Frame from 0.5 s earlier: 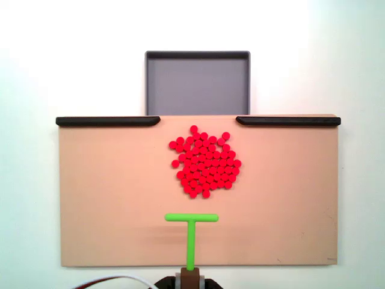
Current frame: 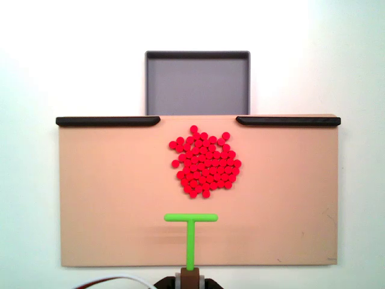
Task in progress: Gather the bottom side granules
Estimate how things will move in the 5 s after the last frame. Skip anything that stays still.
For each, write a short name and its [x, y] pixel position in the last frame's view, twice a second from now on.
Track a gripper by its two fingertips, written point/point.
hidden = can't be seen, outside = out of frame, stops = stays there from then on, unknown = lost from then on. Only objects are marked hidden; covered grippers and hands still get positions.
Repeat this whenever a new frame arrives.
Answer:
green T-shaped pusher: [190, 253] [190, 253] [190, 253] [190, 253] [193, 253] [193, 246] [193, 238] [203, 241] [203, 240] [203, 239] [202, 237]
black robot gripper: [178, 278]/[202, 278] [178, 278]/[202, 278] [178, 278]/[202, 278] [178, 278]/[202, 278] [181, 278]/[204, 278] [182, 269]/[205, 269] [182, 258]/[205, 258] [192, 259]/[214, 259] [193, 258]/[213, 258] [193, 256]/[212, 257] [192, 254]/[212, 255]

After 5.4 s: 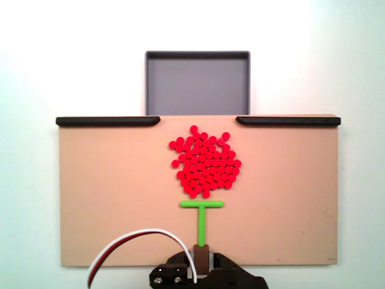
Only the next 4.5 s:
green T-shaped pusher: [202, 235] [202, 230] [202, 224] [202, 218] [202, 212] [202, 211] [200, 221] [197, 239] [197, 250] [201, 250]
pile of red granules: [205, 163] [205, 162] [205, 161] [205, 159] [205, 156] stops
black robot gripper: [192, 253]/[211, 253] [192, 247]/[211, 248] [192, 241]/[211, 242] [192, 234]/[211, 235] [191, 228]/[211, 229] [192, 227]/[211, 228] [189, 239]/[210, 240] [185, 259]/[207, 260] [185, 272]/[208, 272] [189, 272]/[212, 272]

